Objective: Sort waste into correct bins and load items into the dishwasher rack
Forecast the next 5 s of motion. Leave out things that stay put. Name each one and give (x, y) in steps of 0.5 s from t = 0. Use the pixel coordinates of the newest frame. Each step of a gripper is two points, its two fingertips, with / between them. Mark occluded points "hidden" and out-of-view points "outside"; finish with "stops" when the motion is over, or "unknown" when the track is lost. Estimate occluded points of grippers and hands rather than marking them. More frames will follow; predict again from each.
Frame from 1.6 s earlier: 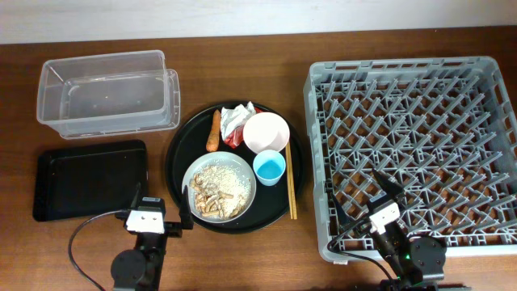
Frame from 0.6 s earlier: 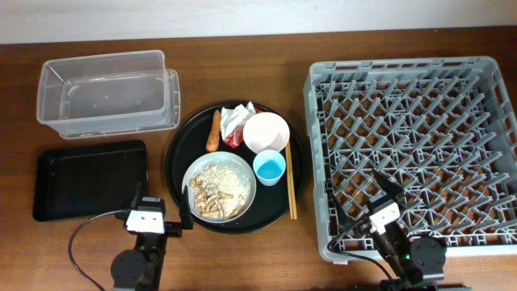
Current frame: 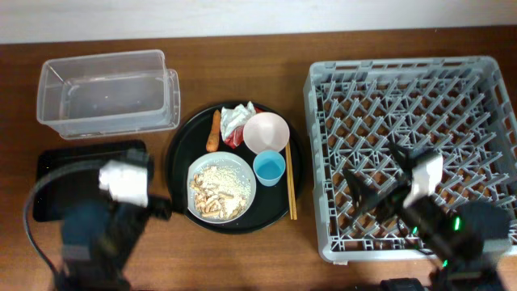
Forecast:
blue cup: (269, 167) (269, 167) (267, 167) (259, 161) (256, 134) (277, 137) (381, 155) (424, 203) (416, 209) hidden (416, 209)
pink bowl: (266, 133) (266, 133) (266, 133) (266, 133) (266, 133) (266, 133) (266, 133) (266, 133) (266, 134) (265, 136) (353, 115)
robot's left gripper: (136, 149)/(186, 161) (208, 139)/(234, 147) (246, 155)/(258, 160) (238, 143)/(238, 143) (244, 125)/(244, 125) (243, 125)/(242, 128) (232, 116)/(238, 123) (230, 116)/(239, 122) (210, 124)/(229, 123) (110, 147)/(158, 132) (109, 150)/(158, 134)
robot's right gripper: (345, 166)/(386, 143) (347, 149)/(385, 153) (347, 154)/(385, 161) (345, 158)/(383, 165) (275, 160)/(284, 128) (261, 152)/(267, 133) (397, 171)/(419, 178) (417, 191)/(438, 210) (327, 143)/(350, 141) (281, 136)/(290, 137) (377, 106)/(377, 106)

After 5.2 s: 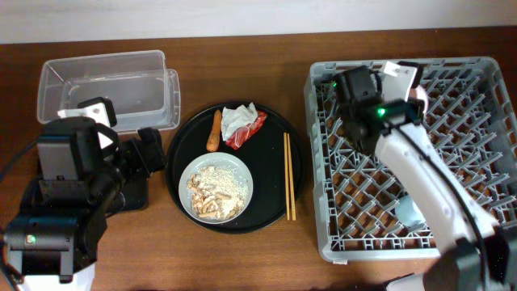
pink bowl: (412, 101) (399, 112) (382, 121) (376, 125) hidden hidden (376, 125) hidden hidden (376, 125) (376, 125)
wooden chopstick: (287, 176) (287, 176) (287, 176) (282, 176) (310, 152) (330, 139) stops
wooden chopstick: (292, 176) (292, 176) (292, 176) (292, 176) (292, 176) (292, 176) (300, 170) (319, 155) (330, 143) stops
robot's right gripper: (421, 107)/(421, 107) (402, 113)/(405, 112) (281, 143)/(295, 140) (274, 177)/(283, 176) (311, 126)/(311, 126) (275, 143)/(296, 139) (284, 168)/(292, 168) (318, 112)/(319, 112) (312, 134)/(357, 123) (394, 137)/(453, 141) (385, 170)/(429, 177)

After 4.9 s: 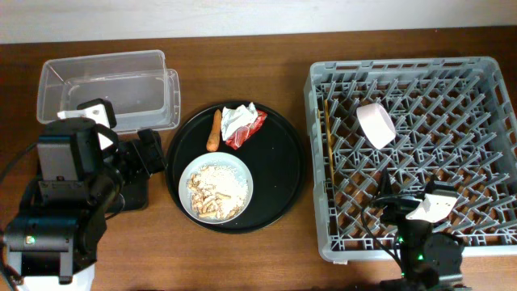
carrot: (214, 132) (214, 132) (214, 132) (214, 132) (153, 146) (117, 185) (114, 192) stops
crumpled white napkin: (237, 120) (237, 120) (237, 120) (237, 120) (235, 119) (234, 119) hidden hidden (167, 112) (147, 107) (136, 103)
robot's left gripper: (109, 152)/(157, 136) (109, 152)/(157, 136) (171, 128)/(205, 121) (204, 138)/(222, 139) (184, 122)/(193, 122) (104, 201)/(119, 179) (225, 118)/(249, 125) (240, 115)/(253, 119) (232, 106)/(232, 106) (134, 83)/(166, 78) (225, 135)/(247, 140)

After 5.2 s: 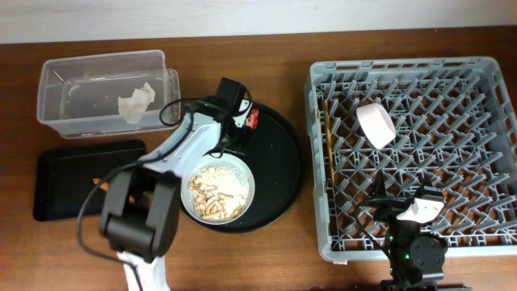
red wrapper: (245, 130) (192, 110) (150, 94) stops
grey plate: (217, 188) (217, 188) (217, 188) (217, 188) (217, 176) (204, 167) (159, 162) (114, 157) (111, 151) (145, 131) (341, 91)
rice and food scraps: (218, 193) (218, 193) (218, 193) (218, 193) (215, 179) (202, 171) (156, 174) (106, 181) (111, 180) stops
round black tray: (235, 167) (235, 167) (235, 167) (235, 167) (238, 161) (241, 157) stops
robot's left gripper: (228, 140)/(248, 145) (199, 94)/(199, 94) (125, 101)/(160, 86) (237, 149)/(265, 156) (247, 187)/(257, 191) (245, 183)/(245, 183) (187, 156)/(187, 156) (147, 136)/(147, 136) (102, 140)/(102, 140) (131, 133)/(131, 133) (346, 104)/(346, 104)

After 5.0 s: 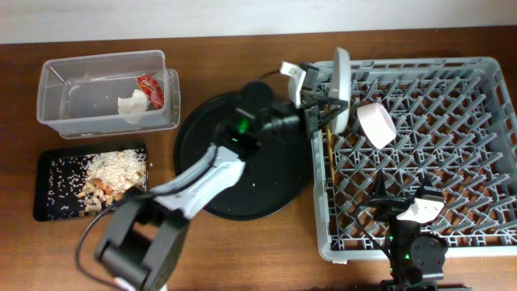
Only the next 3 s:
grey plate: (341, 91) (340, 129) stops
robot's left gripper: (346, 104)/(346, 104) (325, 118)/(345, 119) (156, 155)/(207, 160) (131, 162)/(182, 165) (143, 183)/(187, 185) stops

